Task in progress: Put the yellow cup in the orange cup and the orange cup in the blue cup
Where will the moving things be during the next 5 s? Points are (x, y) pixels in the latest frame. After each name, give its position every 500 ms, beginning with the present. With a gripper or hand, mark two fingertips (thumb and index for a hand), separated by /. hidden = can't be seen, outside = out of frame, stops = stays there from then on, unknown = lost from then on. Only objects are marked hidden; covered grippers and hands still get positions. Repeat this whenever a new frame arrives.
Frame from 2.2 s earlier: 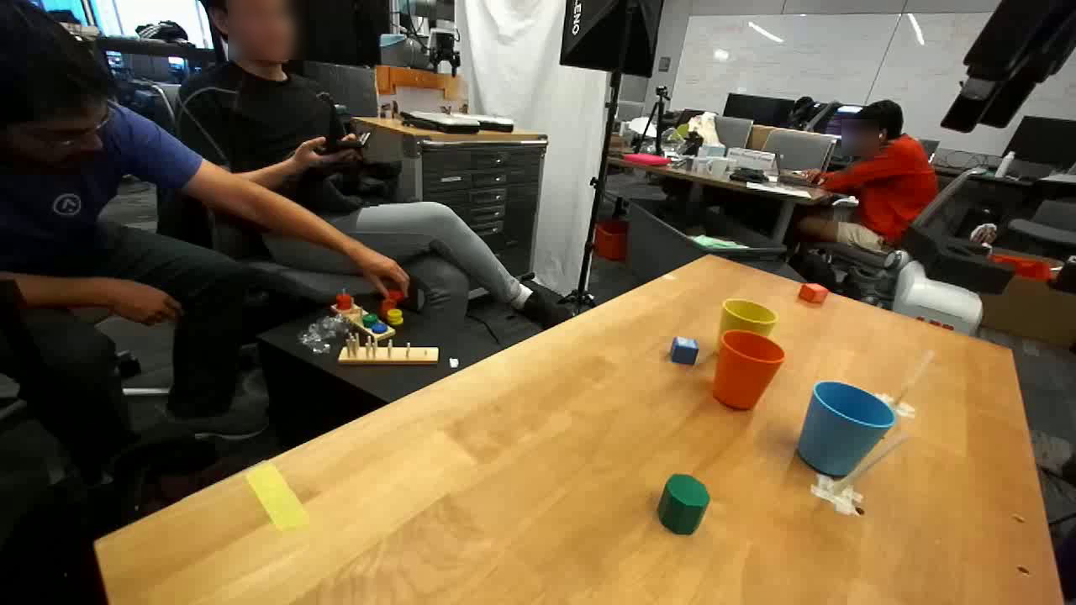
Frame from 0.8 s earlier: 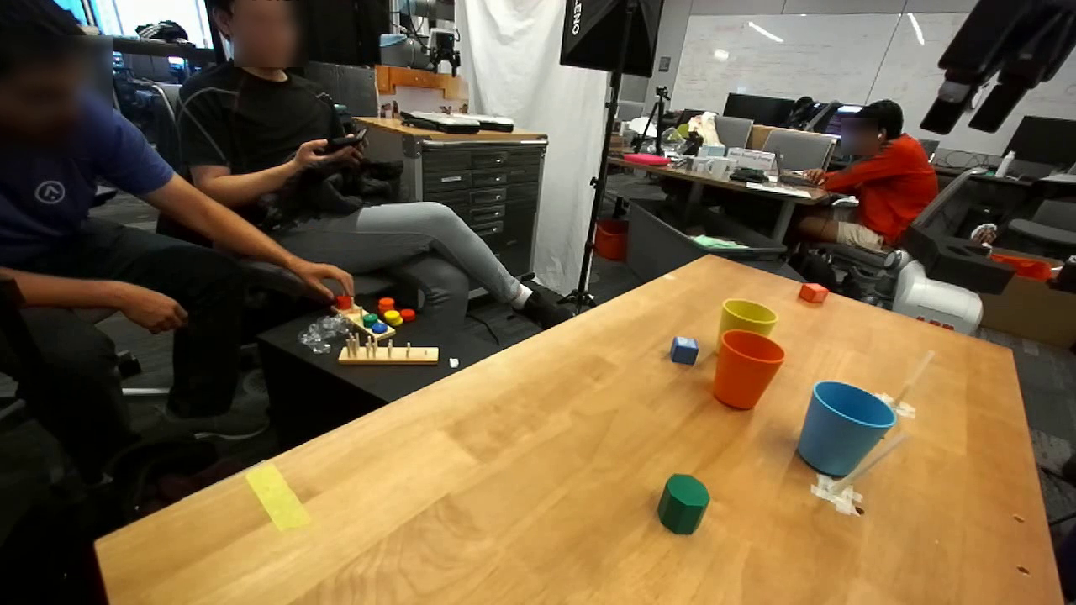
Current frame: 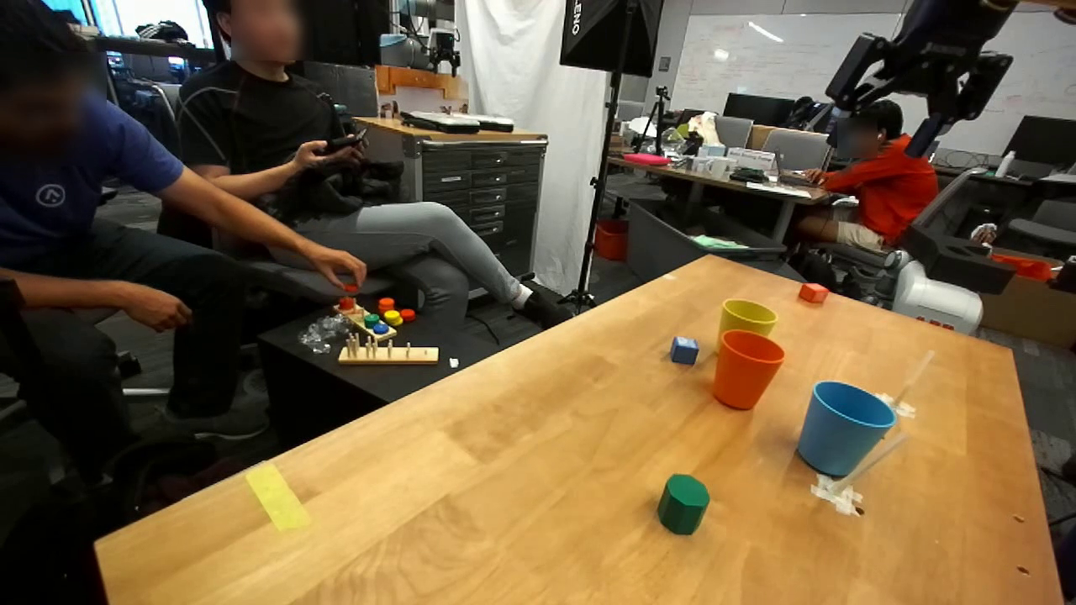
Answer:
hand of person in blue on the right: (341, 287)/(360, 287) (345, 297)/(362, 297) (348, 306)/(365, 308) (354, 313)/(369, 312) (336, 301)/(353, 299) (338, 300)/(356, 298) (340, 299)/(359, 298) (343, 302)/(362, 300) (346, 306)/(367, 303) (349, 310)/(371, 307) (346, 298)/(365, 297)
gripper: (907, 156)/(835, 147) (864, 172)/(794, 164) (837, 201)/(770, 195) (831, 225)/(765, 223) (810, 242)/(746, 239) (785, 260)/(722, 257) (787, 269)/(725, 267) (774, 288)/(713, 287) (762, 297)/(702, 299) (757, 314)/(701, 320) (729, 312)/(706, 314)

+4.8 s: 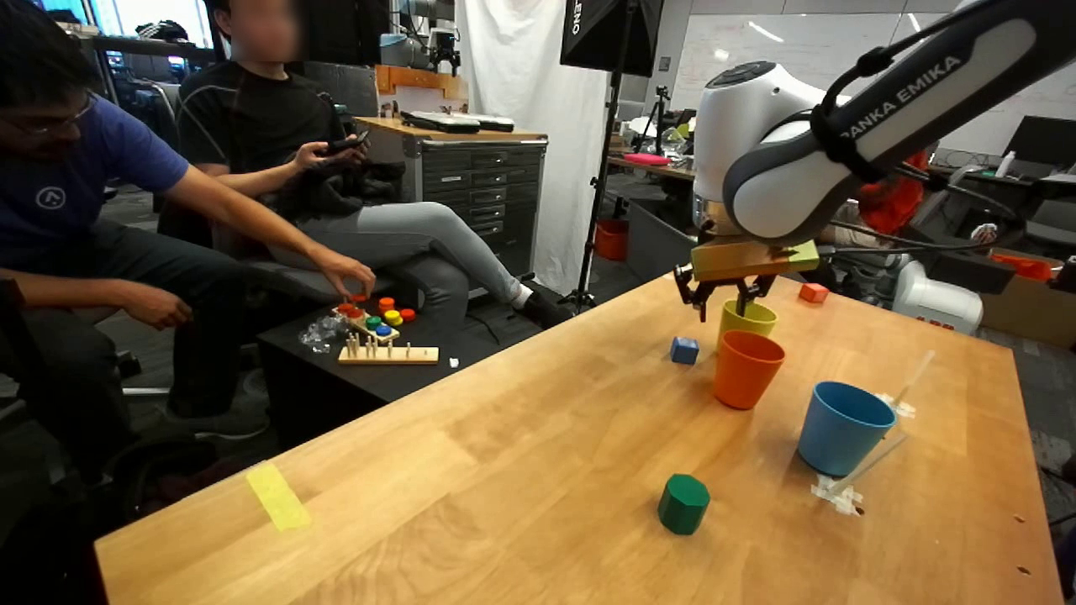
yellow cup: (743, 331) (744, 329) (760, 328) (769, 300) (778, 272) (780, 281) (782, 309) (772, 311) (763, 314) (760, 330) (743, 353)
hand of person in blue on the right: (348, 297)/(366, 297) (343, 300)/(363, 298) (336, 306)/(356, 304) (340, 302)/(361, 302) (345, 299)/(365, 299) (352, 317)/(366, 314) (336, 306)/(356, 306) (331, 296)/(351, 295) (326, 290)/(346, 288) (328, 308)/(348, 305) (336, 308)/(355, 306)
gripper: (739, 315)/(703, 319) (725, 307)/(721, 307) (738, 308)/(735, 308) (757, 284)/(754, 284) (759, 242)/(756, 242) (760, 247)/(757, 247) (760, 275)/(756, 275) (752, 279)/(749, 279) (743, 284)/(740, 283) (749, 295)/(738, 294) (772, 294)/(718, 293)

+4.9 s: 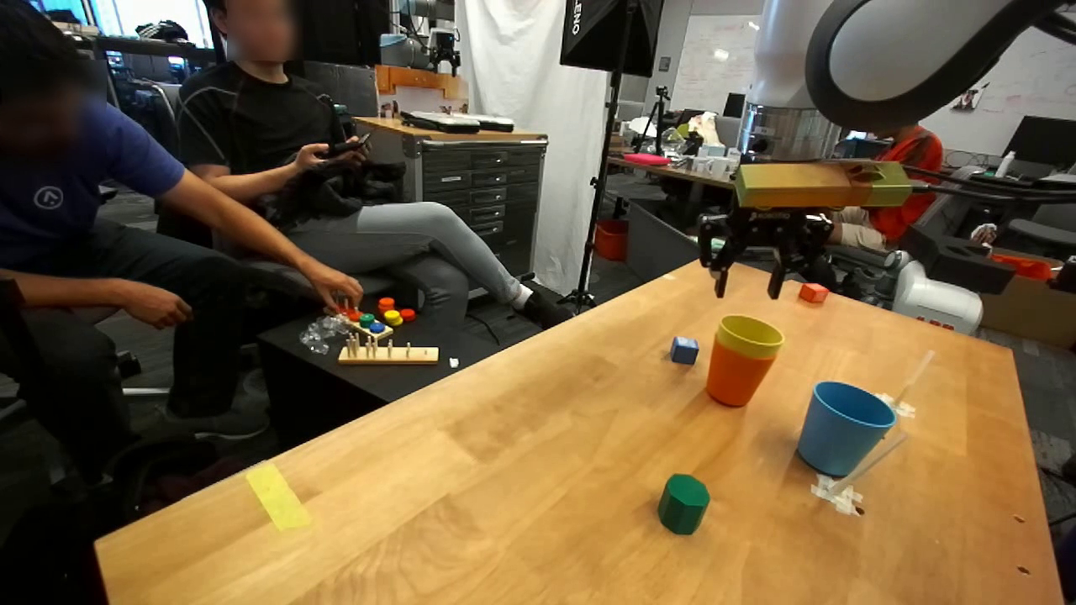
yellow cup: (743, 353) (743, 353) (743, 353) (743, 353) (743, 353) (742, 352) (739, 348) (745, 340) (764, 328) (790, 315) (822, 305)
orange cup: (740, 366) (740, 366) (740, 366) (740, 366) (740, 366) (739, 365) (736, 362) (741, 353) (759, 340) (783, 328) (813, 318)
gripper: (769, 295)/(721, 295) (771, 289)/(701, 287) (760, 303)/(691, 302) (751, 313)/(683, 312) (749, 326)/(683, 328) (732, 345)/(667, 349) (712, 353)/(686, 355) (719, 342)/(714, 343) (730, 328)/(725, 328) (747, 309)/(741, 309) (786, 298)/(779, 298)

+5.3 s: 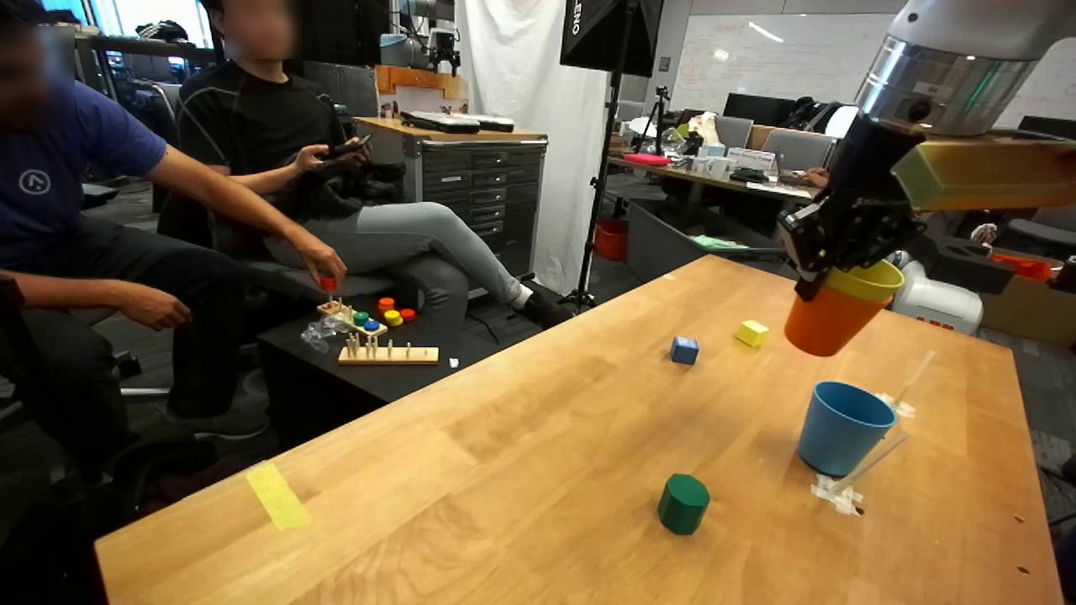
yellow cup: (844, 301) (880, 315) (896, 333) (899, 343) (899, 361) (893, 368) (879, 371) (866, 382) (859, 396) stops
orange cup: (834, 314) (869, 330) (884, 348) (888, 359) (888, 376) (882, 383) (869, 387) (858, 398) (852, 413) stops
hand of person in blue on the right: (319, 286)/(338, 286) (321, 295)/(338, 294) (323, 299)/(340, 297) (321, 301)/(340, 301) (357, 307)/(380, 302) (370, 310)/(391, 307) (348, 302)/(365, 303) (329, 297)/(346, 299) stops
gripper: (809, 295)/(802, 295) (844, 311)/(837, 312) (860, 329)/(853, 330) (864, 340)/(857, 341) (863, 360)/(857, 361) (860, 372)/(854, 373) (841, 365)/(835, 366) (835, 373)/(821, 375) (856, 360)/(800, 367) (872, 303)/(801, 308) (954, 264)/(899, 274)

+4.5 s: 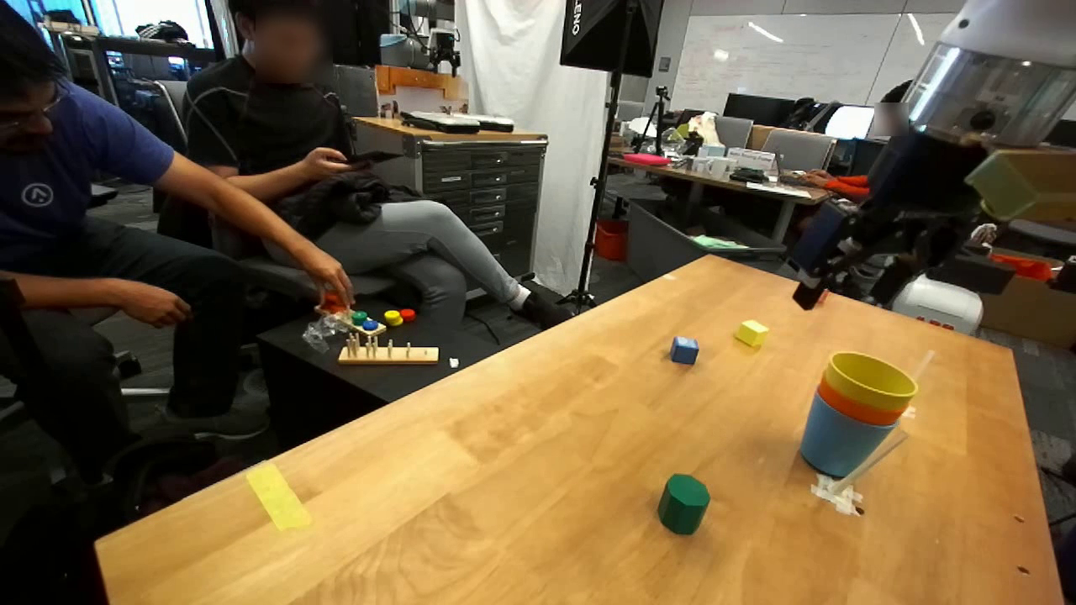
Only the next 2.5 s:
gripper: (875, 299)/(803, 304) (962, 261)/(908, 272) (1007, 243)/(961, 257) stops

